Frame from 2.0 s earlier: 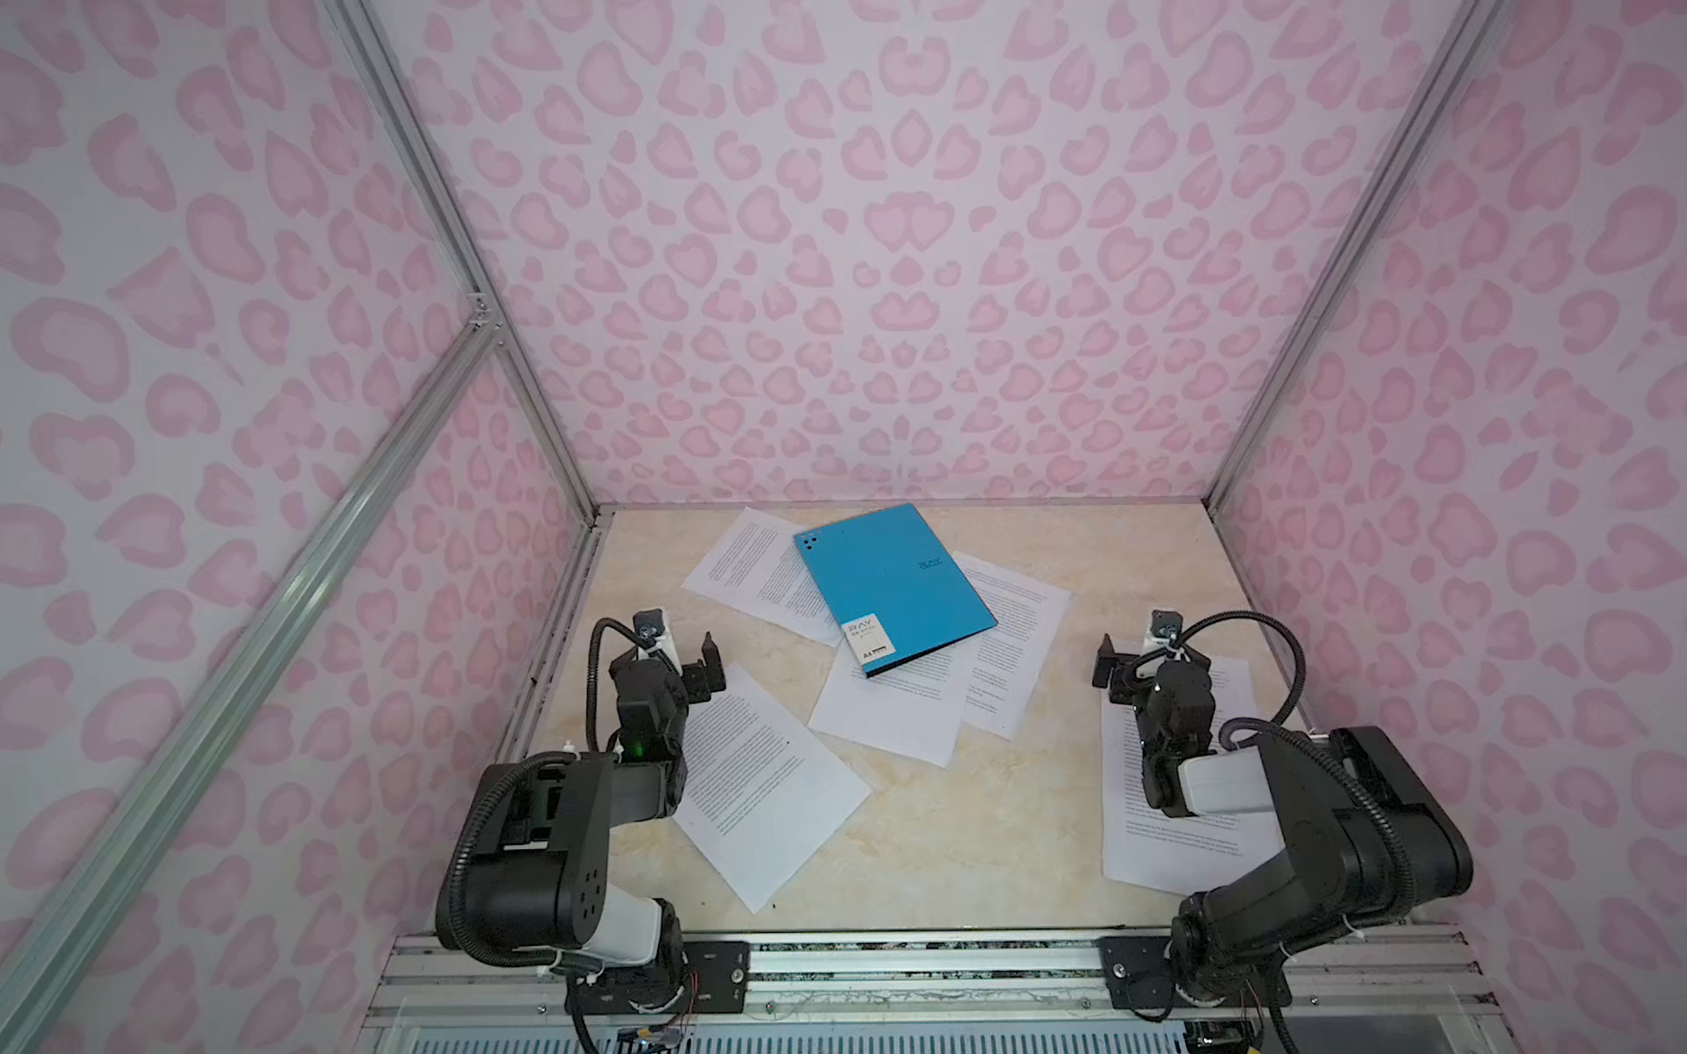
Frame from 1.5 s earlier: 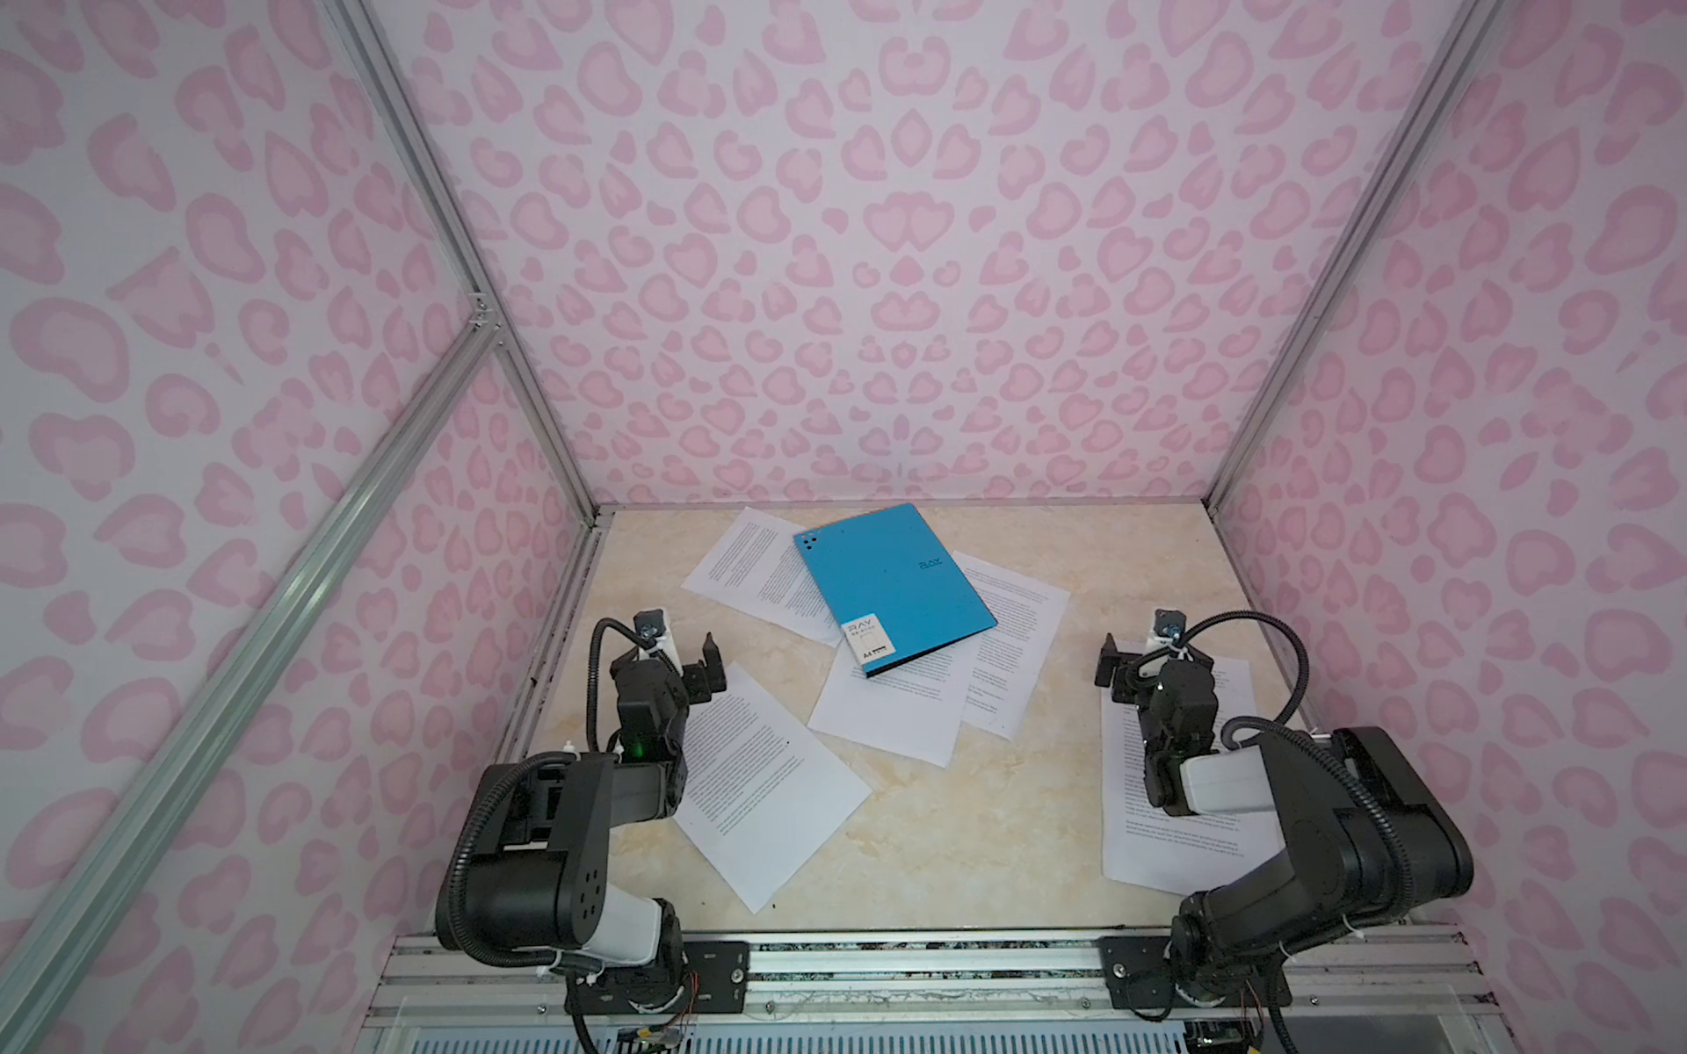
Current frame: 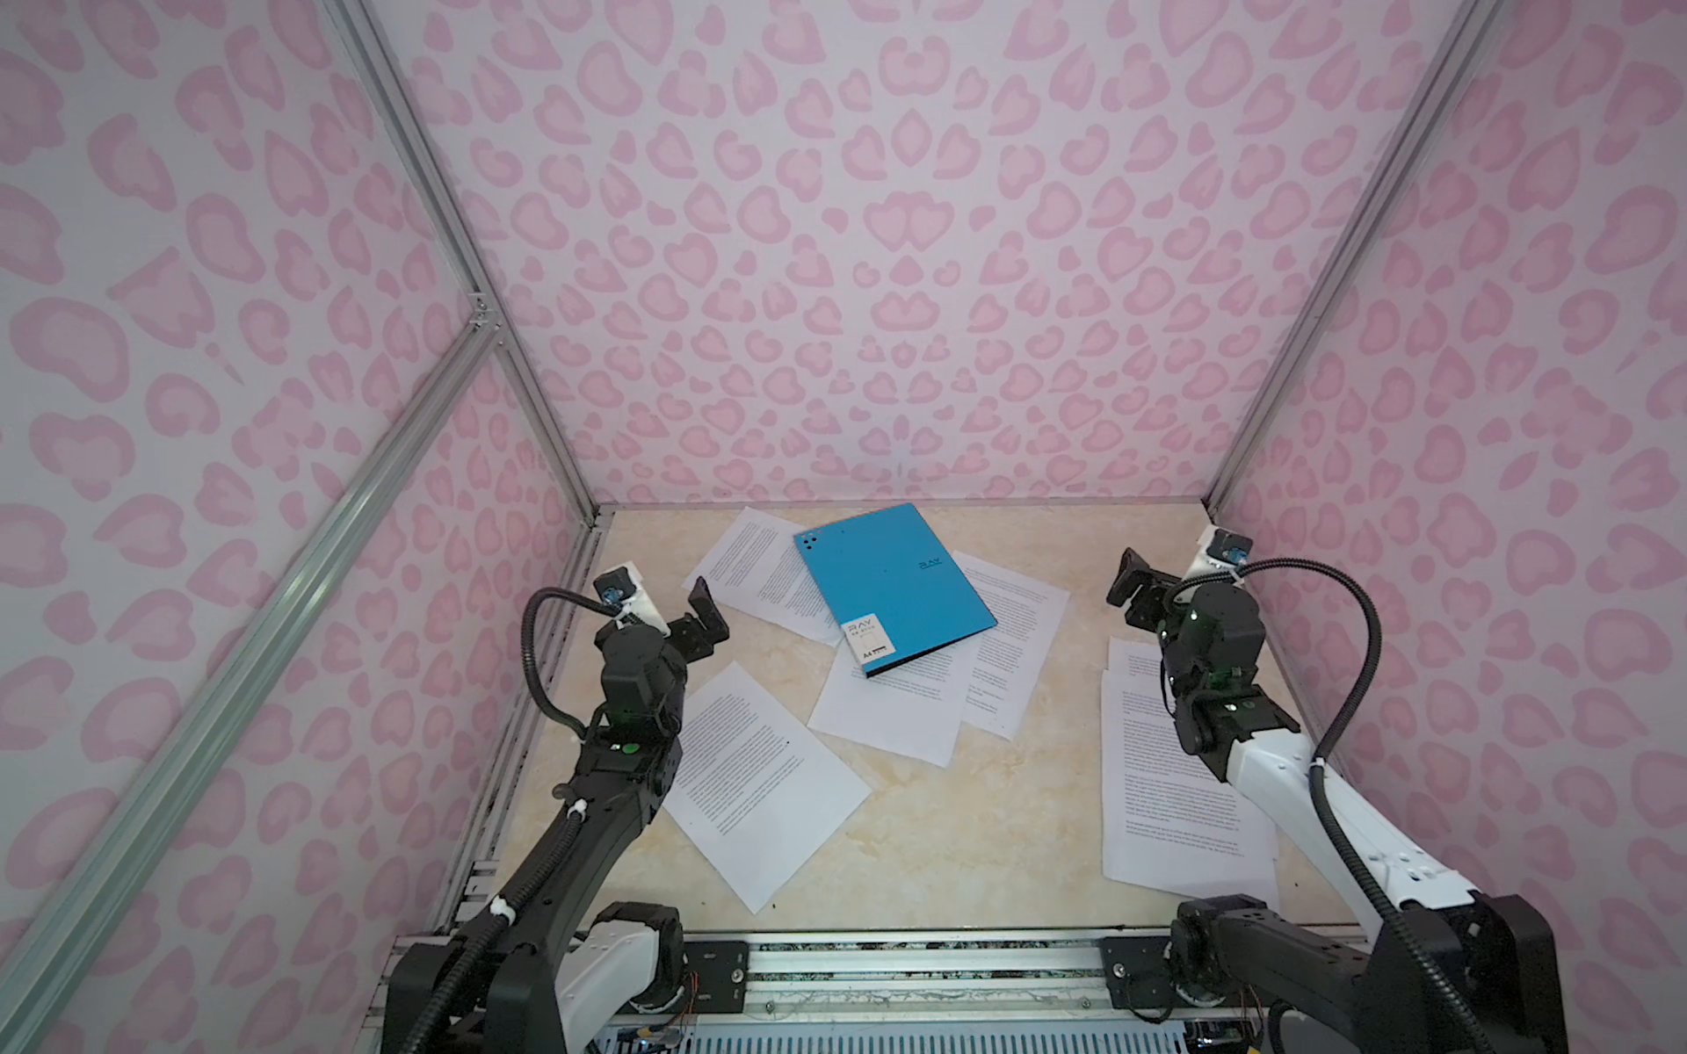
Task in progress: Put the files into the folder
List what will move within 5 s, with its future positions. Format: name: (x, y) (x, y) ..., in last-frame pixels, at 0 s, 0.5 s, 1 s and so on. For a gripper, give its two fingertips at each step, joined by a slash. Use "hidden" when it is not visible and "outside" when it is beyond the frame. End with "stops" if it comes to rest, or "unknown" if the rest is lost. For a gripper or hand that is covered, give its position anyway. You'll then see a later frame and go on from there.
blue folder with black inside: (894, 588) (894, 588) (894, 588) (894, 588) (894, 588) (894, 583) (889, 576) (888, 557) (871, 578) (853, 622) (848, 637)
printed paper sheet: (981, 640) (981, 640) (981, 640) (981, 640) (981, 640) (978, 636) (974, 631) (973, 630) (984, 641) (1005, 663) (1010, 669)
robot's left gripper: (638, 603)/(703, 580) (810, 619)/(870, 620) (874, 634)/(910, 679) (883, 630)/(906, 677) (881, 621)/(900, 664) (881, 611)/(895, 647) (883, 620)/(886, 627) (872, 581)/(873, 582) (814, 579)/(816, 579) (796, 654)/(798, 654) (786, 681)/(787, 681)
robot's right gripper: (1131, 552)/(1199, 575) (1096, 618)/(1138, 651) (1039, 664)/(1091, 681) (1049, 657)/(1101, 675) (1050, 657)/(1100, 676) (1046, 660)/(1095, 679) (1045, 660)/(1094, 679) (1044, 658)/(1094, 675) (1040, 658)/(1090, 674) (1007, 664)/(1056, 677) (995, 669)/(1044, 682)

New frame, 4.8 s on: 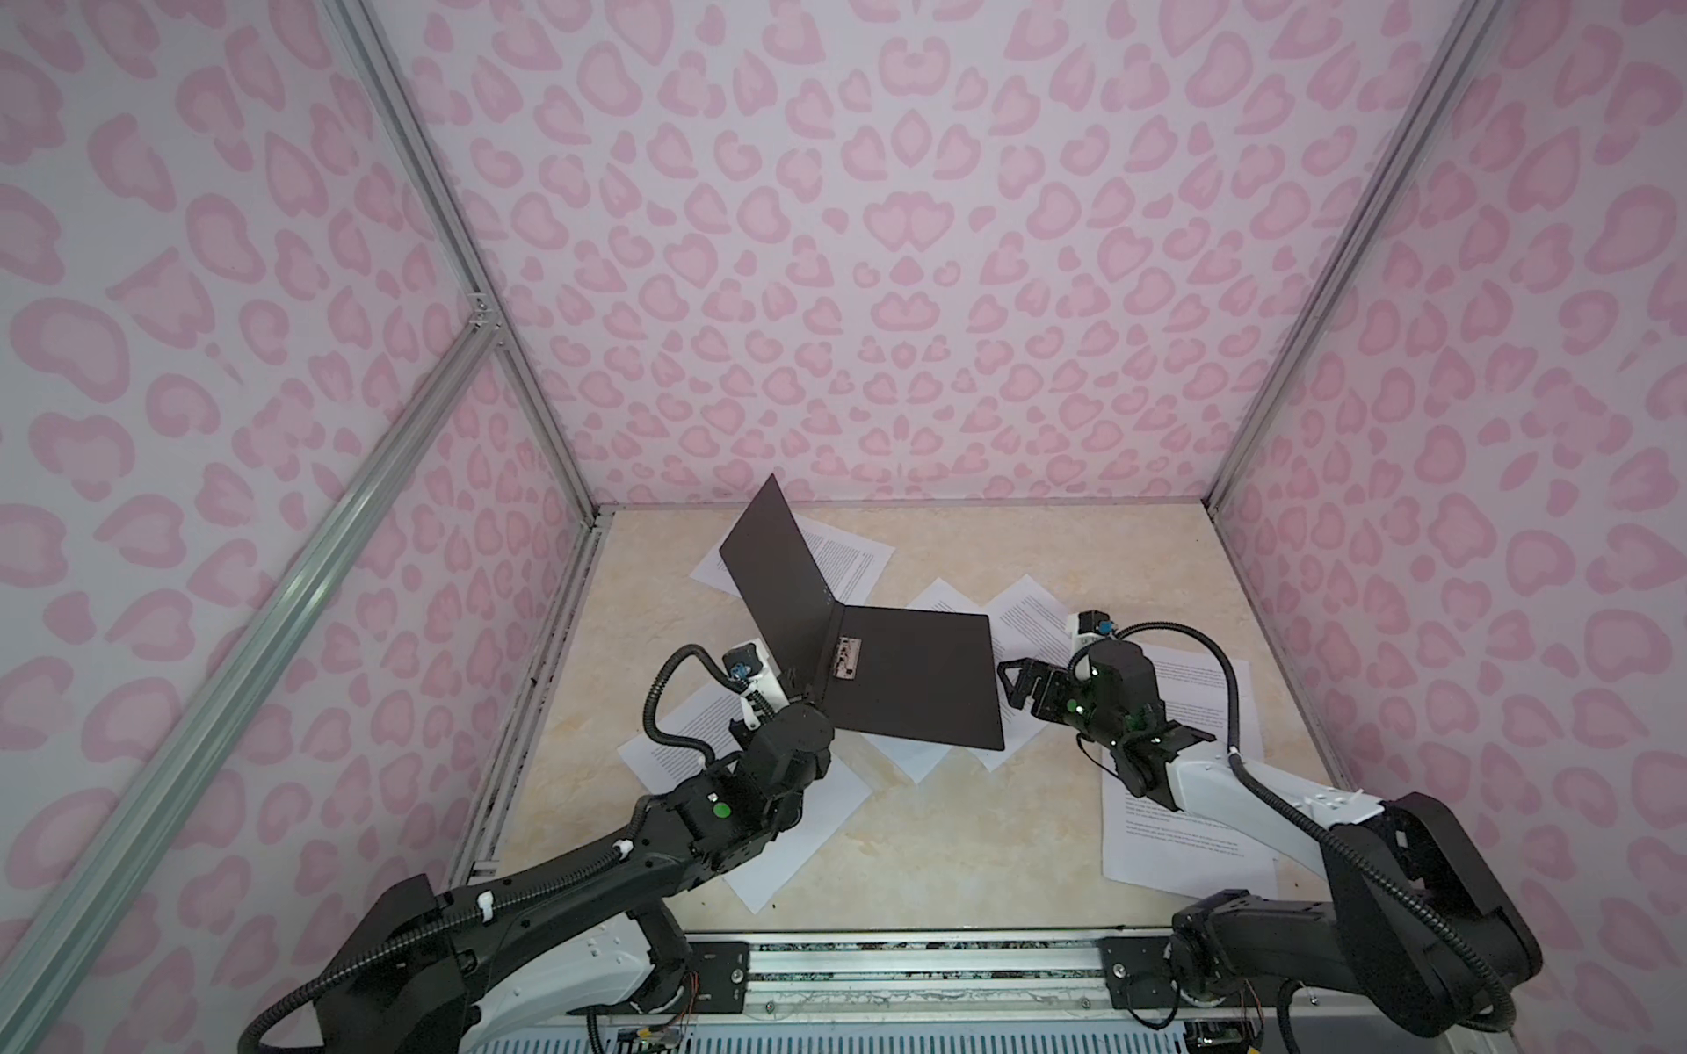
blue folder with black inside: (849, 635) (846, 639) (843, 643) (865, 651) (867, 667) (878, 661) (910, 656) (932, 651) (905, 660) (867, 690) (890, 674)
printed paper sheet: (743, 780) (743, 780) (743, 780) (754, 780) (778, 777) (783, 772) (762, 744) (745, 714) (736, 688) (713, 729) (715, 731)
printed paper sheet: (928, 677) (929, 676) (931, 675) (941, 672) (959, 672) (970, 669) (985, 668) stops
robot's left gripper: (790, 672)/(792, 671) (786, 684)/(787, 683) (785, 686)/(787, 685) (754, 695)/(800, 673) (722, 739)/(780, 711) (777, 776)/(833, 754) (742, 747)/(790, 710) (729, 713)/(767, 669) (738, 663)/(770, 620) (716, 666)/(754, 624) (691, 704)/(731, 658)
robot's right gripper: (1000, 667)/(1048, 680) (972, 682)/(1016, 698) (958, 683)/(978, 693) (978, 675)/(979, 676) (1000, 673)/(1001, 674) (1012, 671)/(1013, 671) (1037, 662)/(1038, 663) (1063, 659)/(1064, 659) (1029, 660)/(1030, 660) (993, 670)/(994, 670) (1018, 658)/(1019, 659)

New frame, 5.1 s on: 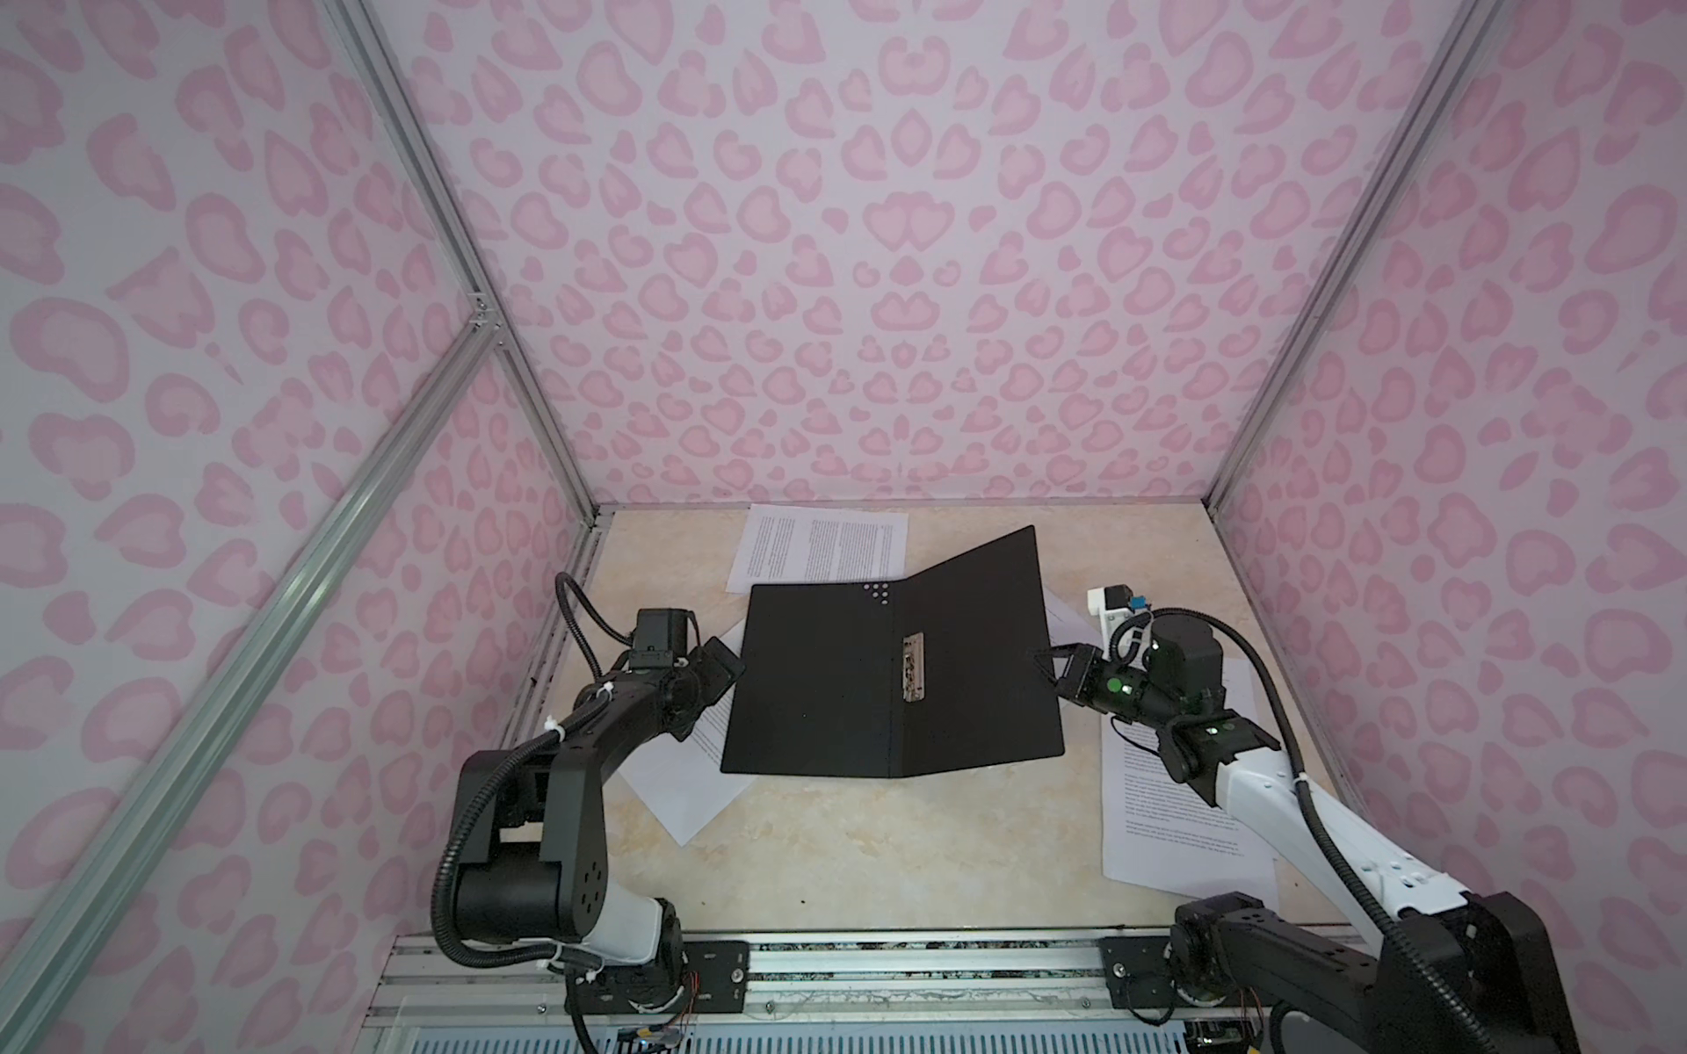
blue folder with black inside: (896, 669) (912, 675) (881, 707) (853, 735) (843, 741) stops
printed paper sheet: (717, 730) (725, 680) (737, 664) (740, 651) (719, 651) stops
printed paper sheet: (996, 667) (999, 667) (999, 665) (999, 664) (999, 664) (1001, 664) (1006, 662) (1030, 655) stops
robot's left gripper: (697, 708)/(736, 662) (716, 661)/(742, 614) (719, 621)/(741, 574) (736, 603)/(769, 557) (767, 689)/(813, 655) (759, 727)/(810, 698) (764, 735)/(815, 706) stops
robot's right gripper: (1026, 654)/(1026, 654) (1044, 657)/(1045, 657) (1017, 676)/(1018, 676) (987, 706)/(988, 707) (980, 721)/(991, 729) (1011, 677)/(1055, 705) (1009, 672)/(1056, 699) (1061, 626)/(1108, 659) (973, 640)/(1016, 651) (844, 757)/(871, 752) (843, 762)/(853, 761)

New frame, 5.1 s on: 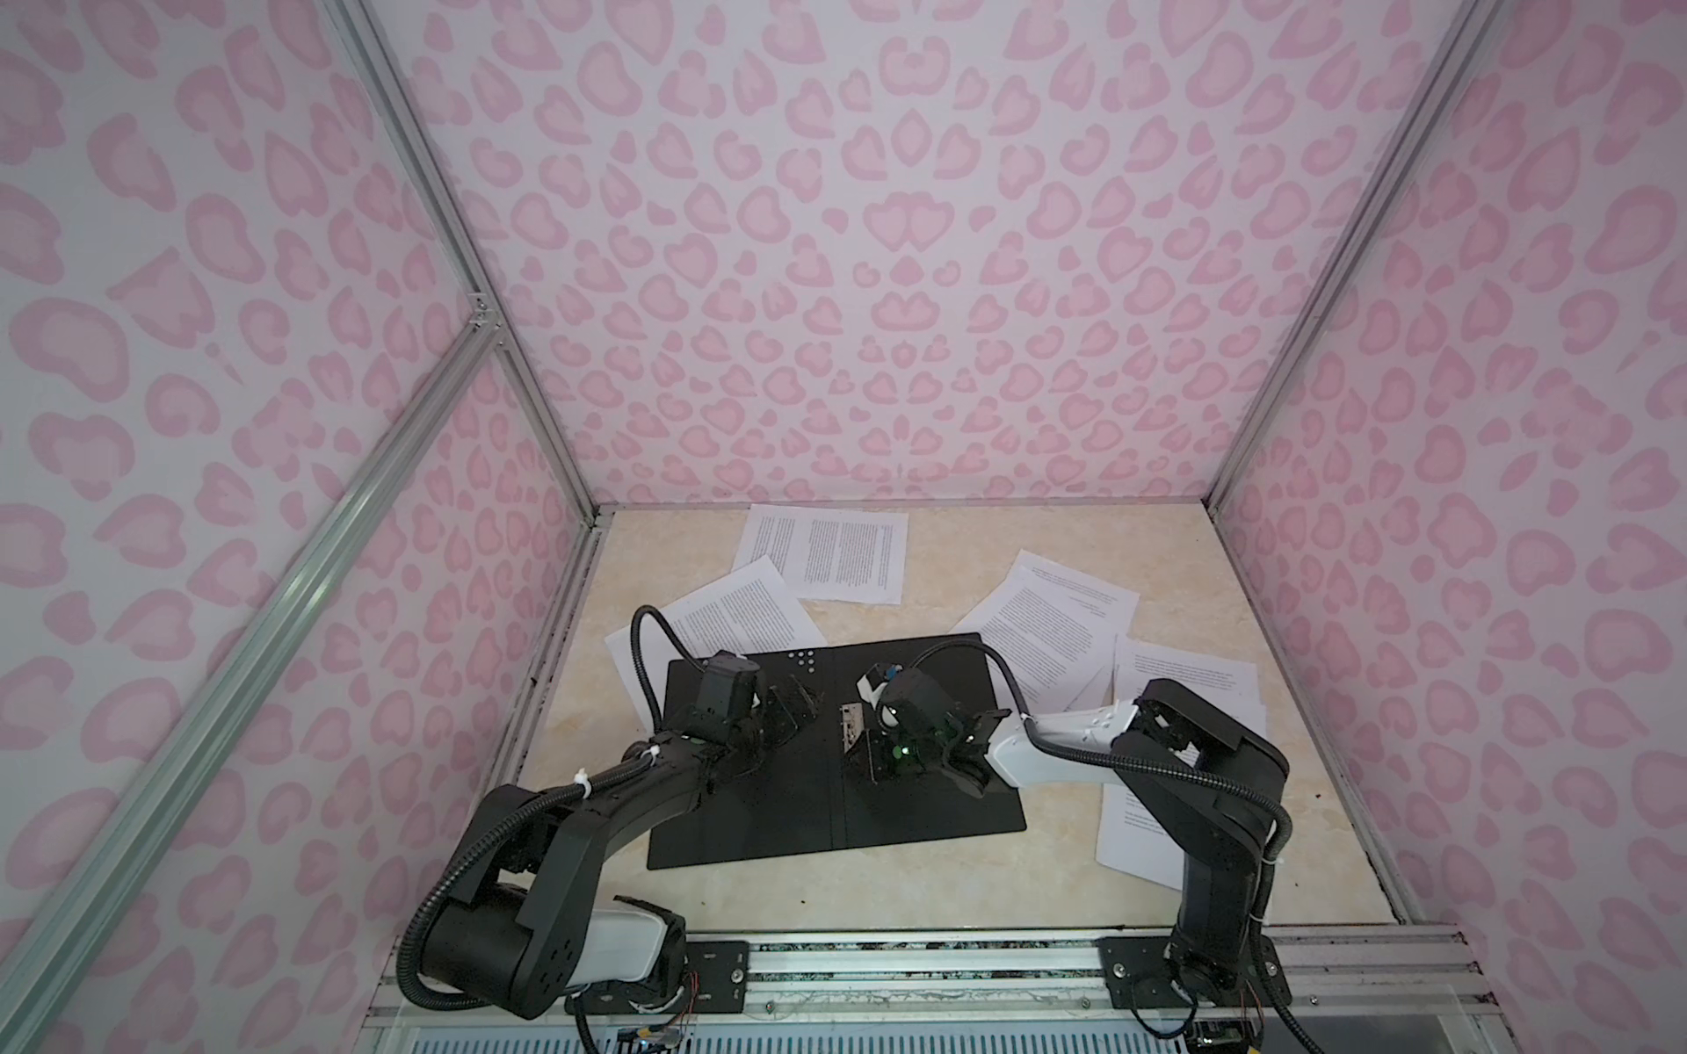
printed paper sheet: (1184, 772) (1184, 772) (1184, 772) (1184, 772) (1184, 772) (1184, 772) (1184, 772) (1168, 754) (1162, 754) (1157, 754) (1149, 748)
printed paper sheet: (1189, 748) (1189, 748) (1189, 748) (1189, 748) (1189, 748) (1189, 748) (1189, 748) (1170, 727) (1164, 725) stops
robot's left gripper: (774, 733)/(817, 697) (773, 733)/(817, 697) (771, 731)/(815, 695) (768, 730)/(812, 694) (769, 730)/(813, 693) (774, 721)/(822, 692) (921, 732)/(974, 746) (1055, 792)/(1105, 811) (1085, 787)/(1127, 795) (1094, 785)/(1113, 785) (1088, 771)/(1089, 771)
robot's right gripper: (843, 761)/(850, 761) (848, 760)/(850, 760) (856, 762)/(858, 761) (848, 729)/(862, 728) (854, 757)/(870, 754) (1020, 715)/(1069, 733) (1120, 725)/(1167, 769) (1109, 704)/(1144, 746) (1103, 705)/(1136, 746) (1103, 707)/(1135, 748) (1109, 695)/(1150, 729)

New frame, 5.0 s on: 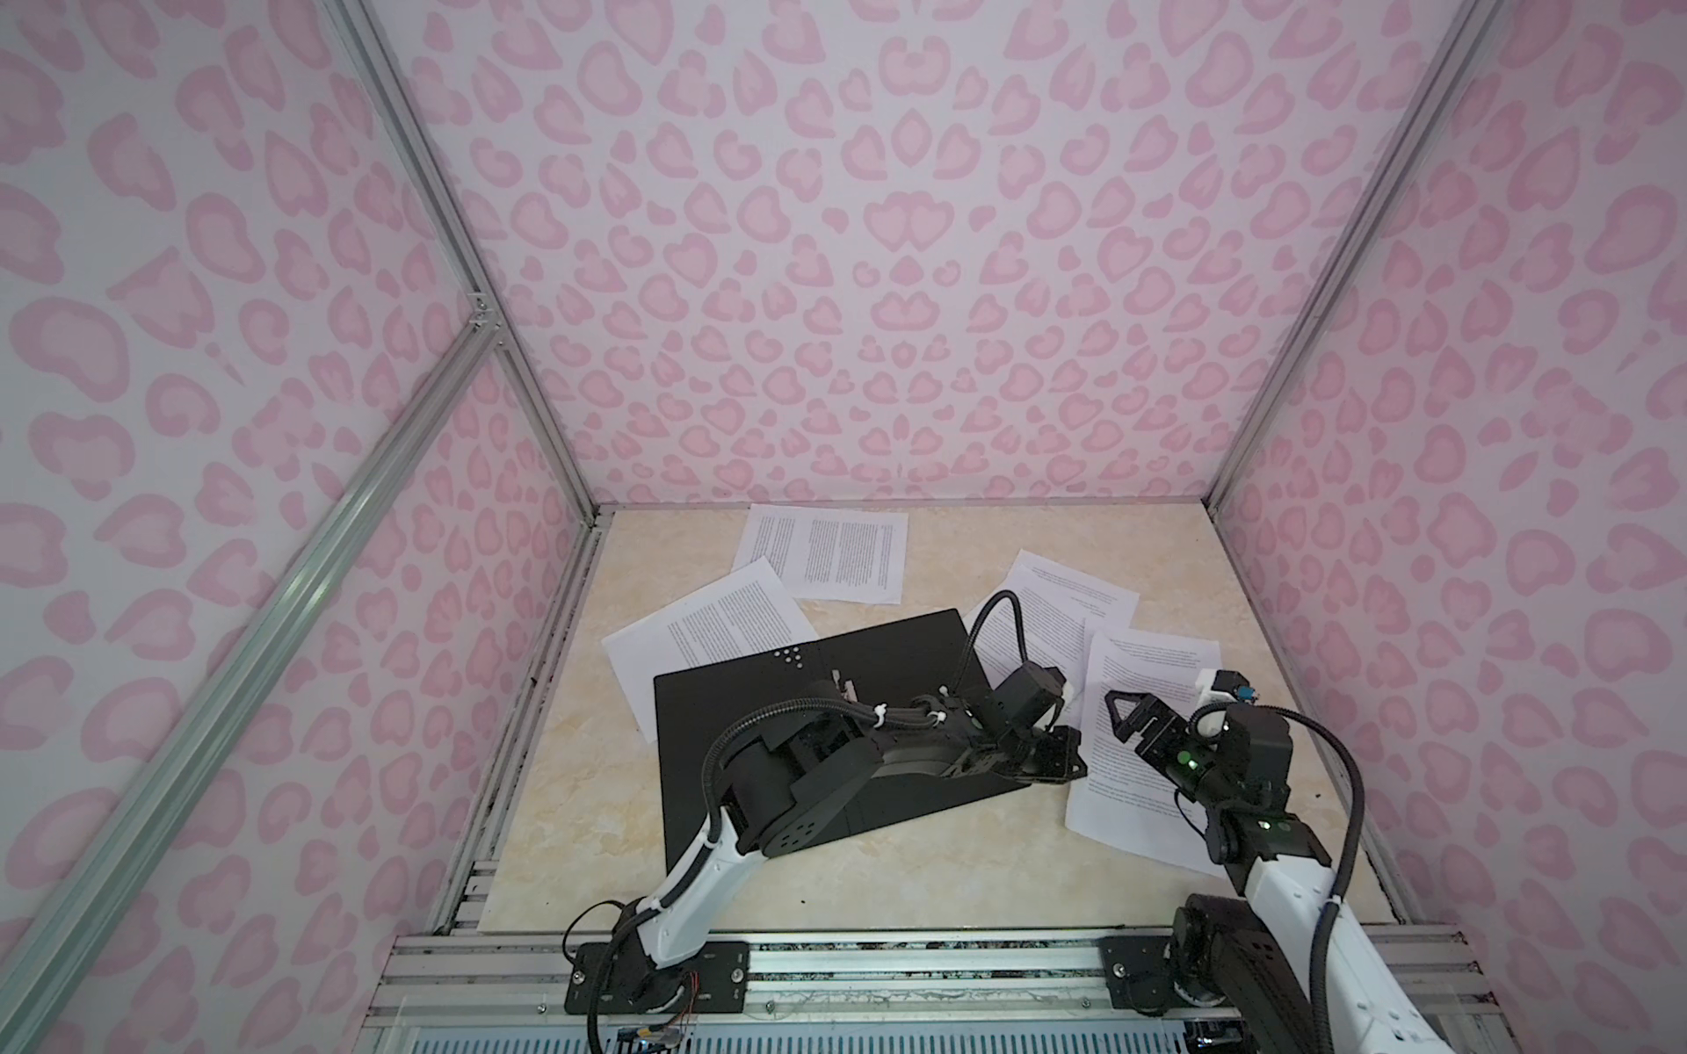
printed paper sheet: (1149, 748) (1039, 648) (859, 698) (849, 700) (839, 702) (833, 704) (833, 704) (843, 695) (883, 685) (923, 696) (923, 696)
robot's left gripper: (1088, 771)/(1089, 771) (1001, 688)/(1001, 688) (809, 742)/(810, 742) (782, 763)/(783, 762) (786, 756)/(787, 756) (786, 756)/(787, 755) (786, 755)/(787, 755) (761, 748)/(805, 738) (729, 729)/(787, 718) stops
robot's right gripper: (1109, 695)/(1150, 729) (1100, 706)/(1144, 738) (1039, 711)/(1090, 725) (914, 684)/(958, 685) (885, 736)/(917, 737) (888, 739)/(902, 743) (894, 739)/(897, 740) (905, 730)/(906, 731) (958, 718)/(960, 718) (990, 730)/(992, 730) (988, 733)/(989, 733)

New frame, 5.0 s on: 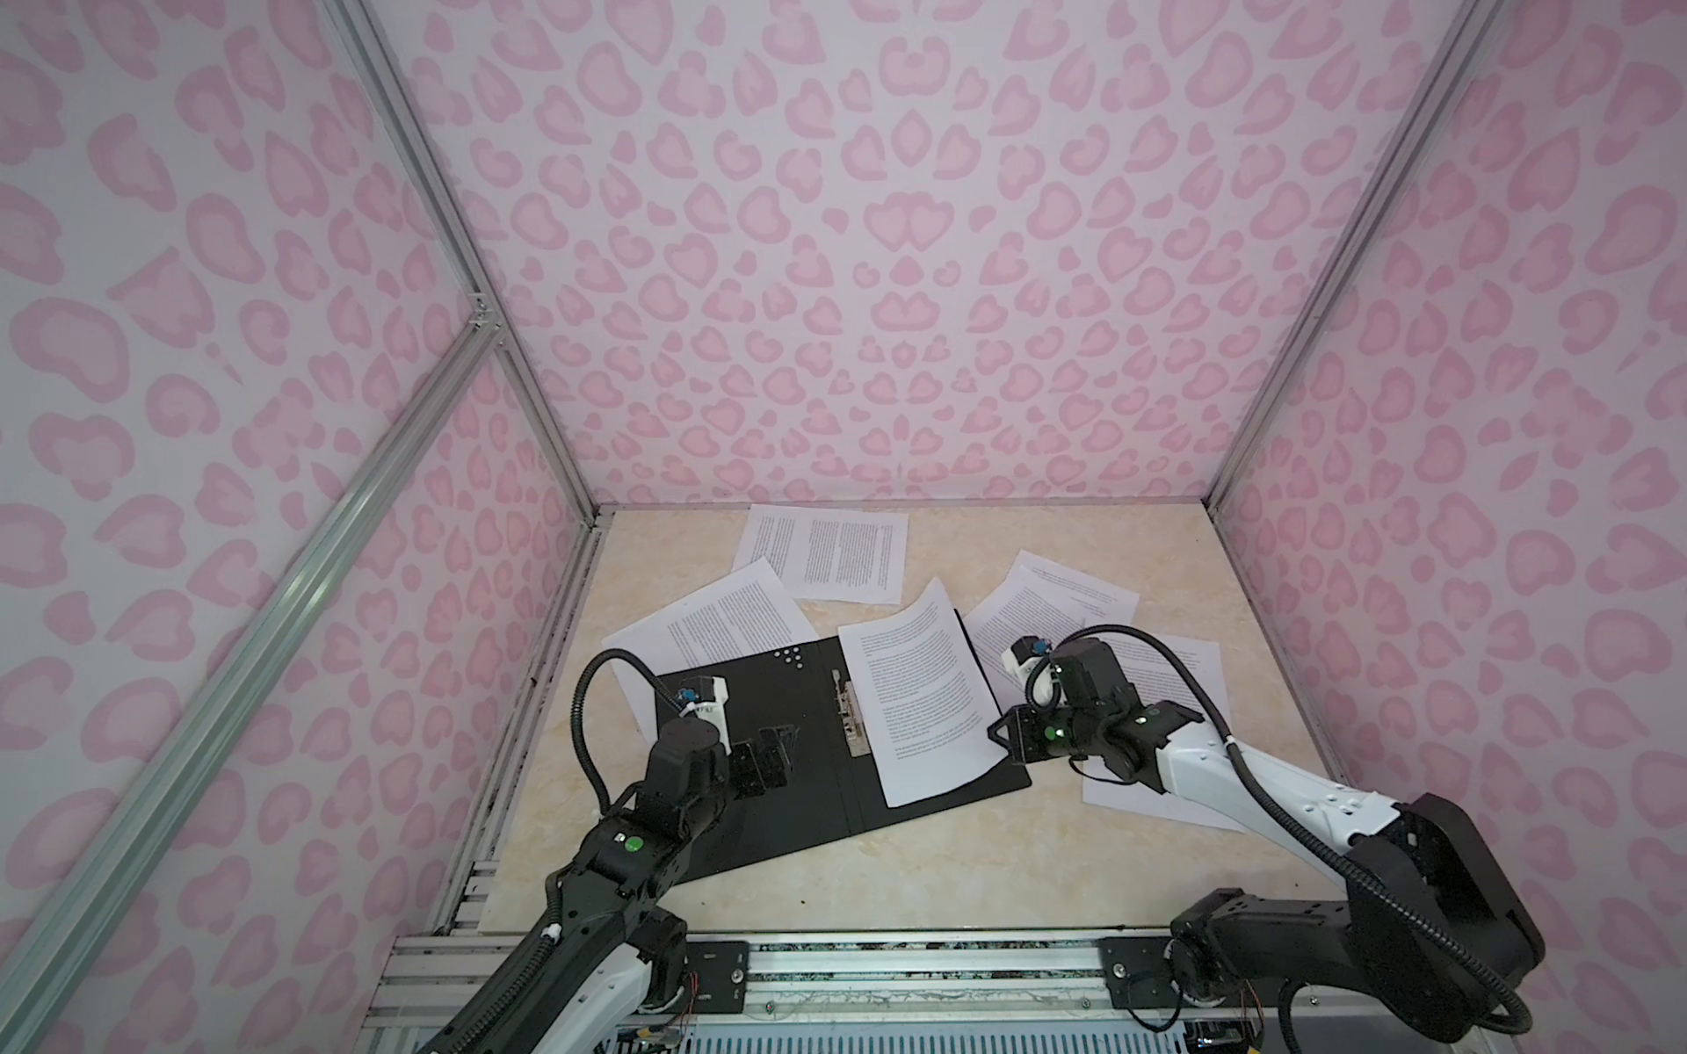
robot's right gripper: (988, 733)/(989, 733) (979, 741)/(981, 740) (976, 744)/(978, 743) (976, 743)/(978, 743) (980, 740)/(982, 740) (976, 744)/(978, 743) (974, 747)/(976, 746) (966, 746)/(993, 740) (964, 746)/(1001, 738) (975, 736)/(1029, 730) (1077, 703)/(1133, 734)

